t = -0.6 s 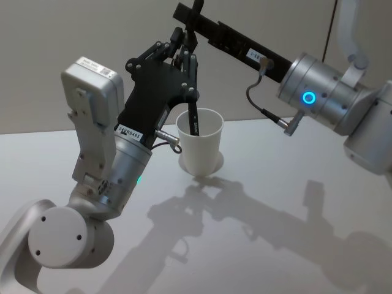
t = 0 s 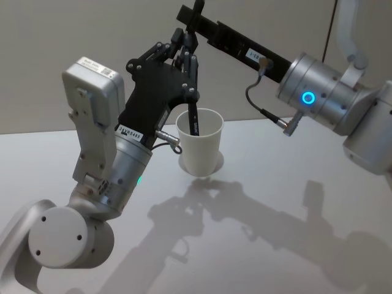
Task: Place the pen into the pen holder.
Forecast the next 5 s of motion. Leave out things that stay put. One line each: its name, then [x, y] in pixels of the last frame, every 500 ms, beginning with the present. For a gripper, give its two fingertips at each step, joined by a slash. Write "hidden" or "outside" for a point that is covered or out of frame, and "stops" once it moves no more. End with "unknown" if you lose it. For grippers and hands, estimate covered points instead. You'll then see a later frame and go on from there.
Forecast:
black pen: [190, 36] [190, 36] [190, 36] [192, 34] [204, 26] [231, 13] [248, 10] [240, 25] [211, 68] [194, 96] [189, 116]
left gripper: [181, 30]/[192, 34] [177, 27]/[197, 35] [173, 25]/[202, 36] [165, 22]/[209, 38] [157, 20]/[215, 41] stops
right gripper: [180, 15]/[184, 11] [181, 15]/[184, 12] [182, 16]/[185, 12] [183, 14]/[187, 10] [199, 7]/[202, 4] [232, 0]/[236, 0] [249, 0]/[253, 0] [231, 8]/[235, 7] [200, 48]/[205, 44] [182, 75]/[188, 69] [170, 84]/[184, 68]

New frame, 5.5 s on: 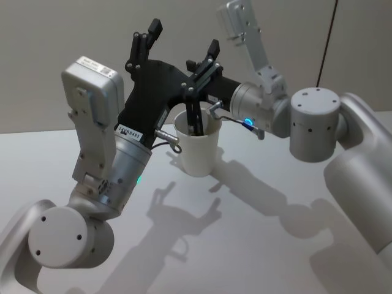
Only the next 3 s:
left gripper: [157, 20]/[216, 41] [157, 20]/[216, 41] [158, 22]/[216, 43] [164, 65]/[213, 86] [163, 93]/[206, 113] [162, 100]/[204, 121] [162, 100]/[204, 121]
right gripper: [159, 91]/[188, 64] [179, 59]/[214, 34] [207, 41]/[247, 17] [228, 56]/[269, 33] [251, 81]/[293, 62] [275, 107]/[316, 91] [294, 127]/[337, 114]

